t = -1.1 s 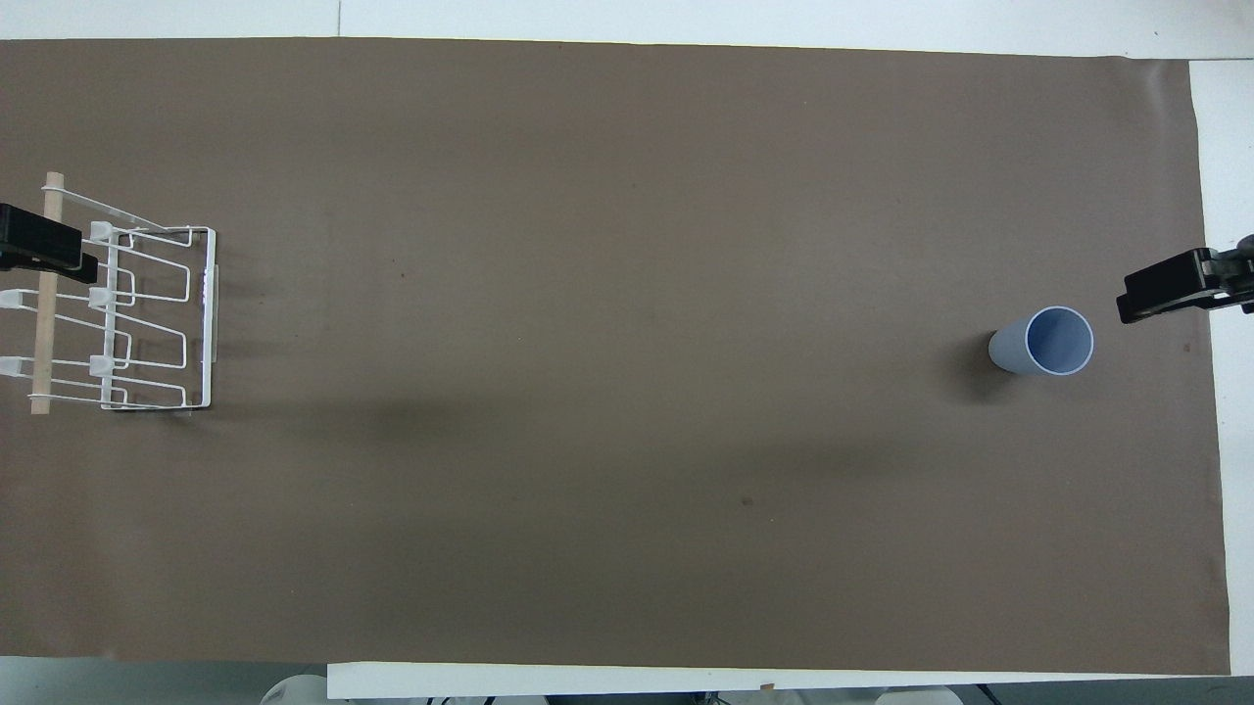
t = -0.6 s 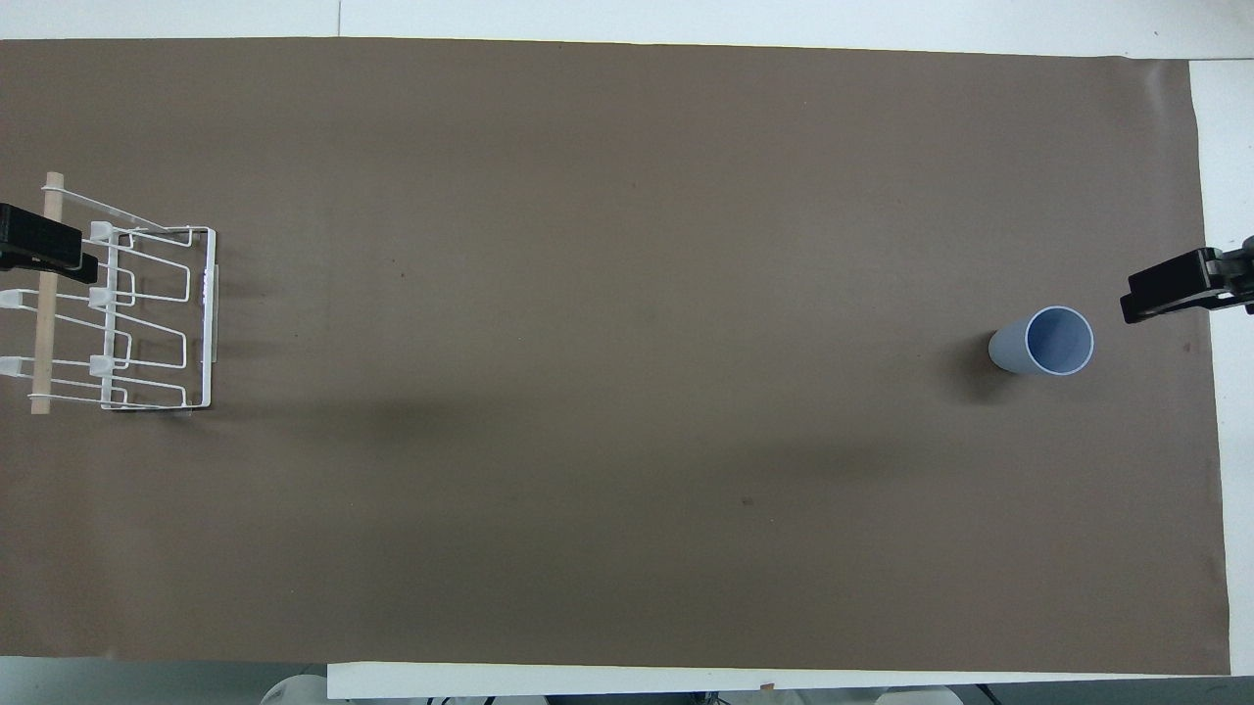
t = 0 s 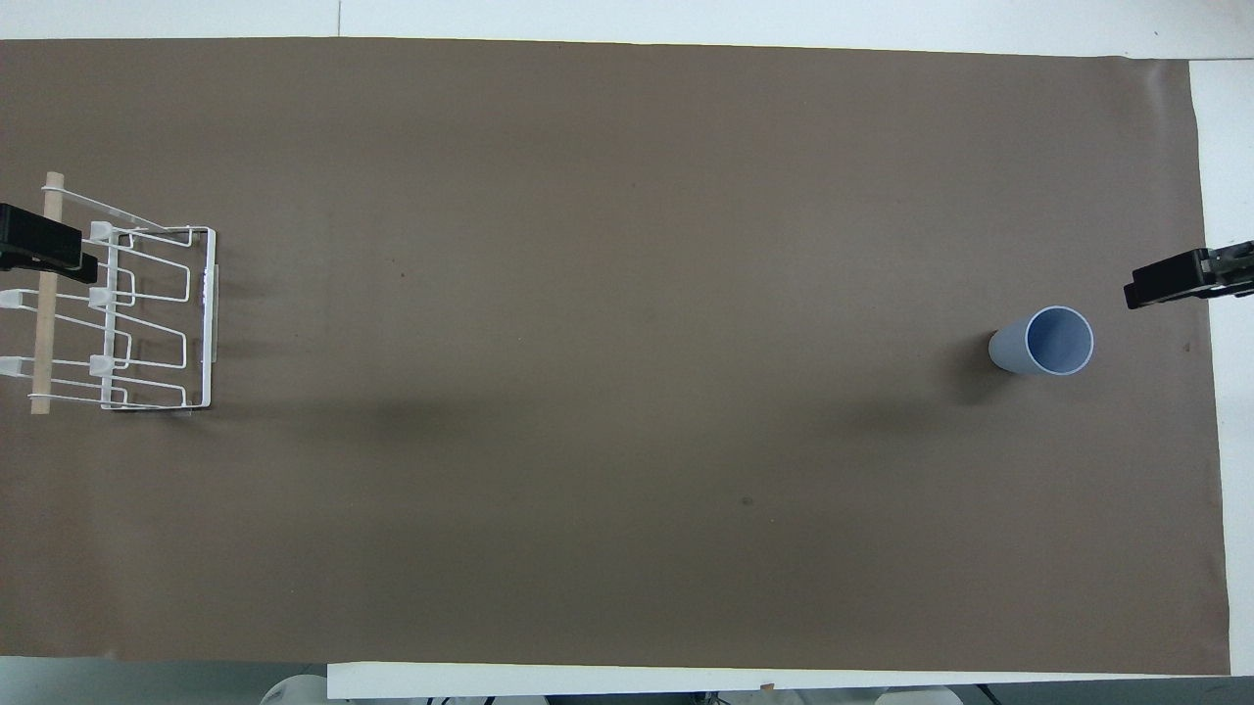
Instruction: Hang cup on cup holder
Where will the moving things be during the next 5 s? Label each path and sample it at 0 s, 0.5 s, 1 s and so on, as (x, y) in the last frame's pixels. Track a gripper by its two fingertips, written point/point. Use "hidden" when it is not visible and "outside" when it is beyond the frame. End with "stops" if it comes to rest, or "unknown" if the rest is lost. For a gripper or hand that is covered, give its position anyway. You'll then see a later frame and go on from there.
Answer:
blue plastic cup: (1042, 343) (1042, 343) (1042, 343) (1042, 343) (1023, 334) (879, 310) (643, 289) (506, 305) (486, 314) stops
robot's left gripper: (86, 270)/outside (86, 270)/outside (86, 270)/outside (82, 272)/outside (78, 275)/outside (159, 253)/(63, 310) (293, 245)/(252, 345) (405, 248)/(392, 358) (465, 266)/(454, 372) (487, 275)/(478, 368) (501, 282)/(492, 365)
robot's right gripper: (1231, 287)/(1132, 298) (1143, 313)/(1065, 322) (1107, 326)/(1037, 335) (1084, 340)/(1050, 346) (1062, 340)/(1059, 341) (889, 311)/(887, 312) (653, 298)/(651, 297) (509, 328)/(506, 326) (508, 330)/(506, 328) (508, 336)/(506, 334) (518, 333)/(506, 325)

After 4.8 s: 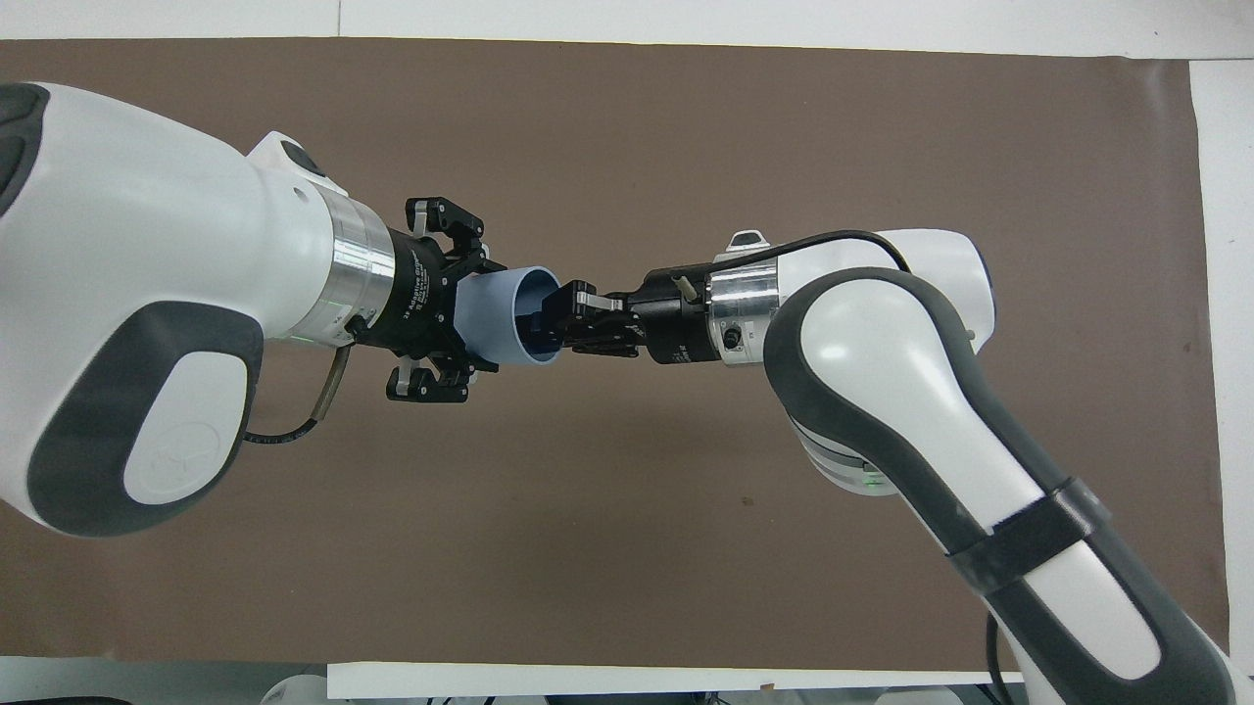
blue plastic cup: (498, 317) (485, 308) (402, 278) hidden hidden (33, 182) (52, 210) (63, 215) (129, 247) (139, 254) hidden
robot's left gripper: (492, 276)/(485, 359) (478, 267)/(470, 350) (330, 246)/(321, 323) (158, 232)/(130, 299) (58, 166)/(21, 231) (56, 168)/(29, 231) (65, 193)/(42, 256) (68, 191)/(45, 257) (97, 150)/(72, 227) (206, 179)/(160, 237) (253, 198)/(175, 247)
robot's right gripper: (514, 334)/(512, 333) (551, 317)/(517, 287) (770, 262)/(737, 223) (981, 266)/(911, 262) (1234, 255)/(1118, 264) outside/(1163, 297) outside/(1160, 305) outside/(1172, 308) outside/(1182, 320) outside/(1196, 329) outside/(1193, 329)

